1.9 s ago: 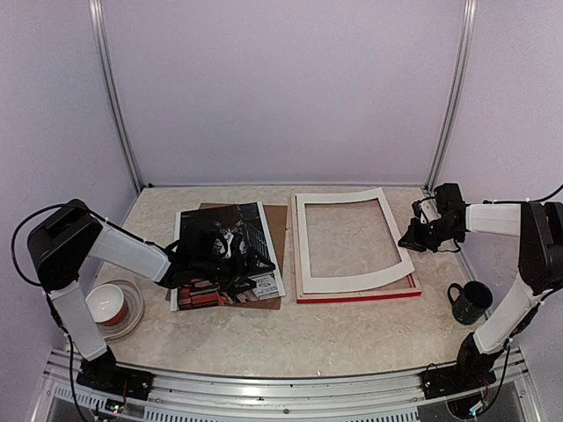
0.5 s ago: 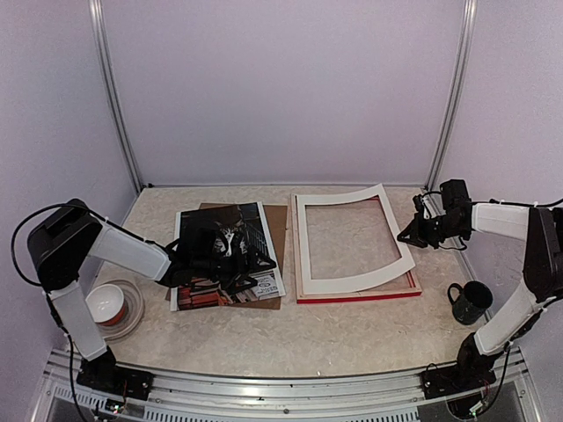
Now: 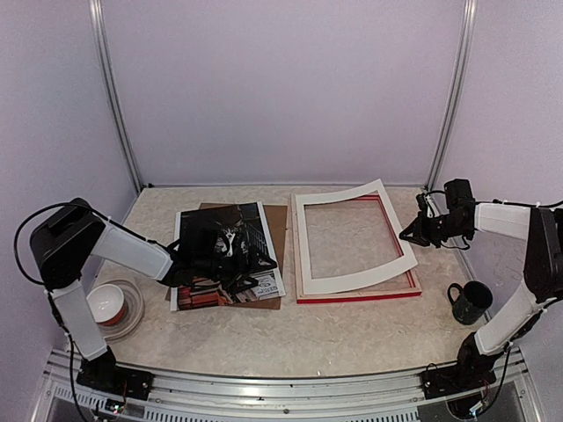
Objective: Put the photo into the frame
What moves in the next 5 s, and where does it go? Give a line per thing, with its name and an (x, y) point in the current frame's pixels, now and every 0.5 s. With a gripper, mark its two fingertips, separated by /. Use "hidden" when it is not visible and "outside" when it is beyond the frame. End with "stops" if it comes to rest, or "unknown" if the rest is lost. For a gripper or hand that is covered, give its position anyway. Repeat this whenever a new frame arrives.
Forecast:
robot's left gripper: (257, 283)/(276, 265) (257, 283)/(276, 266) (258, 283)/(276, 265) (258, 283)/(276, 265) (258, 283)/(276, 265) (258, 283)/(277, 265) (260, 282)/(278, 263) (267, 271)/(284, 253) (276, 259)/(294, 241) (287, 239)/(310, 226) (301, 246)/(329, 240)
robot's right gripper: (401, 236)/(401, 236) (400, 242)/(400, 242) (400, 244)/(400, 244) (400, 243)/(400, 243) (400, 243)/(400, 243) (400, 243)/(402, 244) (400, 243)/(404, 246) (398, 244)/(404, 248) (394, 246)/(401, 249) stops

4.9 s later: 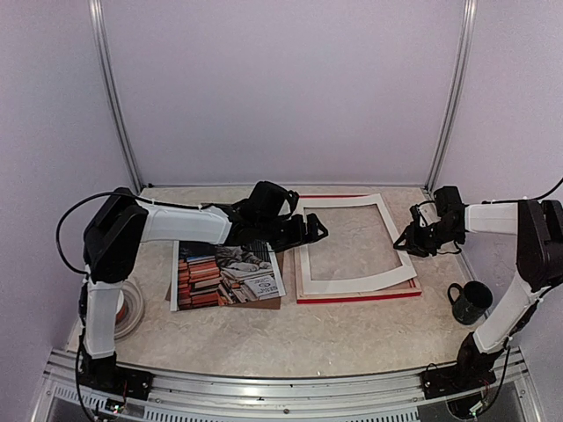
robot's left gripper: (300, 242)/(327, 234) (304, 250)/(333, 246) (305, 259)/(335, 257) (301, 257)/(331, 254) (301, 257)/(330, 252) (263, 215)/(292, 204) (202, 254)/(227, 236) (188, 259)/(212, 238) (188, 265)/(211, 245) (192, 266)/(215, 246) (193, 267)/(216, 247)
robot's right gripper: (394, 246)/(401, 250) (394, 246)/(401, 250) (395, 246)/(402, 250) (397, 251)/(406, 255) (394, 247)/(405, 251) (375, 236)/(392, 240) (318, 231)/(335, 233) (257, 249)/(276, 249) (256, 260)/(279, 260) (257, 264)/(282, 265) (252, 270)/(281, 271)

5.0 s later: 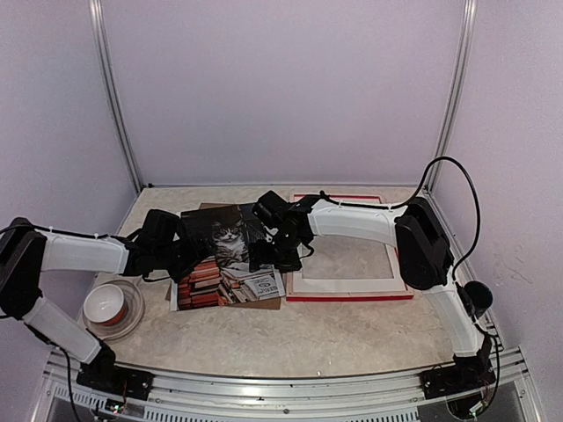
cat photo: (223, 254) (223, 254) (223, 254) (223, 254) (223, 254) (223, 254) (223, 254) (224, 254) (224, 254) (227, 252) (254, 230)
robot's left gripper: (193, 267)/(216, 247) (192, 269)/(215, 250) (195, 267)/(217, 248) (197, 267)/(219, 248) (202, 275)/(225, 257) (205, 275)/(227, 256) (205, 275)/(227, 256) (205, 275)/(227, 257) (205, 275)/(227, 257) (203, 273)/(225, 255) (201, 261)/(223, 241)
robot's right gripper: (252, 270)/(280, 271) (252, 275)/(284, 276) (253, 278)/(285, 278) (252, 280)/(284, 281) (253, 283)/(285, 284) (250, 285)/(283, 288) (243, 273)/(274, 280) (250, 278)/(278, 289) (261, 279)/(270, 285) (269, 278)/(269, 278) (282, 245)/(282, 245)

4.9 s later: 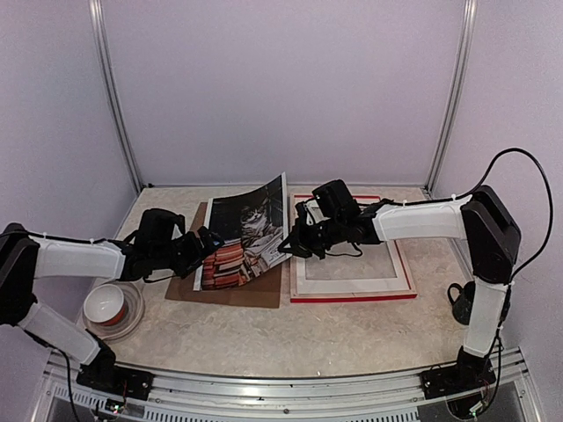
cat photo: (245, 236) (306, 191) (364, 145) (357, 183) (326, 223) (315, 237) (311, 245) (310, 248) (310, 248) (312, 246) (317, 242)
robot's left gripper: (201, 261)/(223, 242) (202, 261)/(223, 242) (204, 264)/(226, 246) (226, 244)/(245, 222) (240, 240)/(258, 218) (242, 242)/(258, 219) (253, 253)/(266, 231) (261, 250)/(268, 230) (260, 253)/(269, 234) (263, 243)/(276, 227) (269, 237)/(284, 222)
robot's right gripper: (280, 249)/(280, 249) (319, 204)/(319, 204) (382, 156)/(382, 156) (341, 211)/(341, 211) (305, 237)/(307, 237) (288, 266)/(291, 264) (278, 280)/(285, 275) (273, 295)/(293, 281) (313, 236)/(337, 236) (338, 221)/(360, 228) (348, 232)/(370, 240)

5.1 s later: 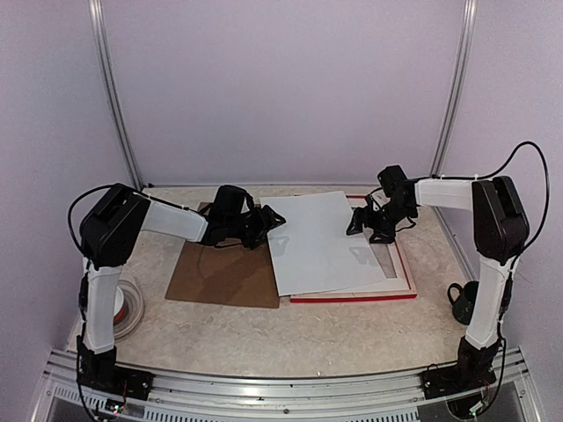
cat photo: (318, 242) (319, 241) (320, 241) (320, 242) (318, 245) (317, 247) (297, 255) (294, 257) stops
robot's left gripper: (269, 236)/(284, 221) (266, 238)/(280, 225) (266, 244)/(274, 233) (271, 246)/(276, 235) (279, 241)/(279, 241) (272, 241)/(272, 241) (250, 260)/(250, 260) (243, 264)/(243, 264) stops
robot's right gripper: (348, 232)/(370, 241) (348, 210)/(367, 220) (346, 220)/(365, 230) (349, 213)/(368, 224) (354, 214)/(373, 225) (356, 216)/(375, 226) (351, 227)/(371, 239) (335, 237)/(355, 247) (331, 238)/(347, 250) (330, 241)/(345, 253) (330, 242)/(344, 254)

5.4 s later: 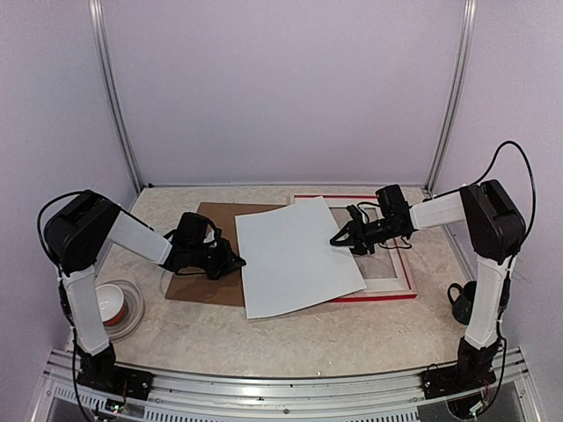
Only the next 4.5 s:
cat photo: (293, 256) (296, 255) (302, 253) (315, 247) (323, 245) (331, 243) (334, 243) (339, 243) stops
robot's left gripper: (243, 264)/(244, 263) (245, 263)/(246, 262) (245, 263)/(254, 254) (245, 263)/(254, 254) (245, 263)/(254, 254) (245, 263)/(258, 247) (244, 262)/(261, 242) stops
robot's right gripper: (331, 243)/(336, 249) (336, 252)/(336, 252) (344, 249)/(344, 249) (355, 241)/(355, 241) (365, 239)/(365, 239) (371, 244)/(371, 244) (374, 246)/(374, 246) (379, 247)/(379, 247) (382, 246)/(382, 246) (384, 245)/(384, 245)

